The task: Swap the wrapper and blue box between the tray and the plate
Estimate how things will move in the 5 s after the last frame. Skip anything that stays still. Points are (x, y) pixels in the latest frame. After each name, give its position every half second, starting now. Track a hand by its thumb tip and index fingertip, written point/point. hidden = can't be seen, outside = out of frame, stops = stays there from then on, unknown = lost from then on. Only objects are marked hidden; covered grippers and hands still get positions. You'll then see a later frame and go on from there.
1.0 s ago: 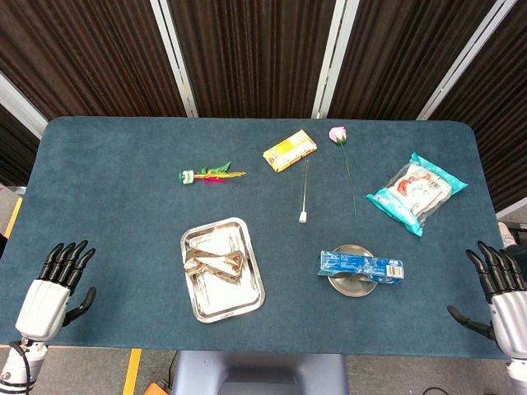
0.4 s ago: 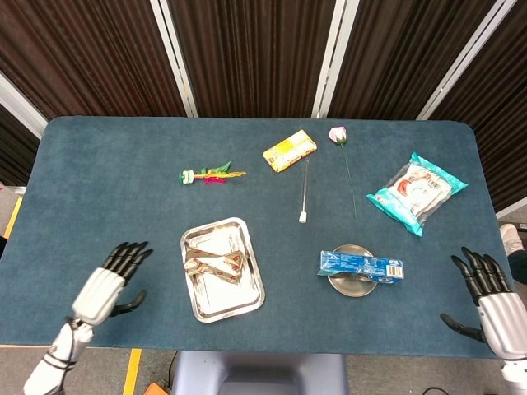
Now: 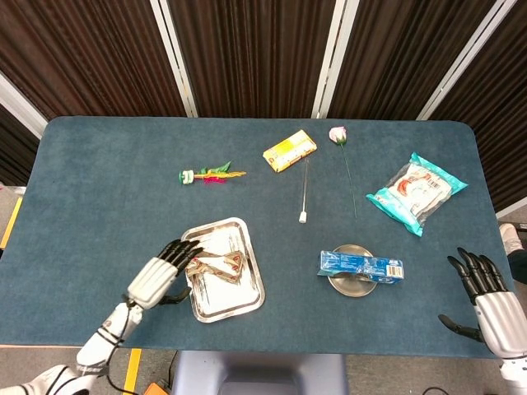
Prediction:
gold and brown wrapper: (214, 264) (215, 265) (236, 244) (264, 224) (272, 221) stops
long blue box: (361, 267) (361, 267) (361, 267) (361, 267) (361, 267) (361, 267) (360, 268) (351, 277) (319, 303) (297, 313) (297, 313)
left robot hand: (190, 289)/(203, 249) (199, 275)/(206, 252) (225, 251)/(229, 233) (256, 226)/(264, 207) (265, 224)/(279, 192) (249, 241)/(266, 204) (154, 260)/(162, 218) (139, 259)/(145, 217) (132, 258)/(136, 216) (126, 256)/(128, 214) (124, 252)/(127, 210)
right robot hand: (440, 317)/(449, 258) (444, 314)/(454, 254) (449, 307)/(462, 247) (455, 298)/(470, 240) (449, 297)/(461, 239) (417, 300)/(417, 241) (374, 292)/(363, 243) (353, 290)/(350, 257) (326, 313)/(315, 279) (318, 318)/(293, 267) (322, 265)/(311, 209)

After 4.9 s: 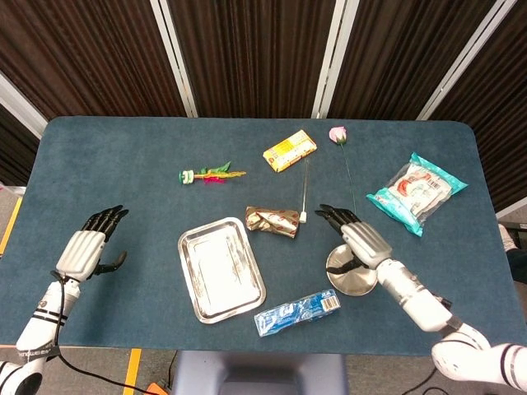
gold and brown wrapper: (273, 221) (273, 221) (282, 218) (324, 237) (357, 267) stops
long blue box: (297, 313) (297, 313) (297, 313) (297, 313) (297, 313) (297, 313) (297, 313) (297, 313) (297, 313) (296, 301) (248, 270)
left robot hand: (125, 253)/(128, 211) (113, 250)/(114, 208) (112, 251)/(114, 209) (125, 266)/(132, 224) (139, 281)/(152, 239) (184, 307)/(203, 265) (266, 333)/(287, 293) (298, 331)/(318, 292) (297, 329)/(315, 295) (298, 313)/(313, 282) (249, 282)/(264, 252)
right robot hand: (328, 270)/(316, 212) (286, 234)/(274, 188) (283, 225)/(278, 193) (319, 242)/(318, 215) (355, 271)/(342, 239) (386, 279)/(382, 221) (446, 285)/(462, 224) (451, 282)/(465, 221) (448, 284)/(461, 222) (446, 287)/(456, 225) (439, 292)/(447, 230)

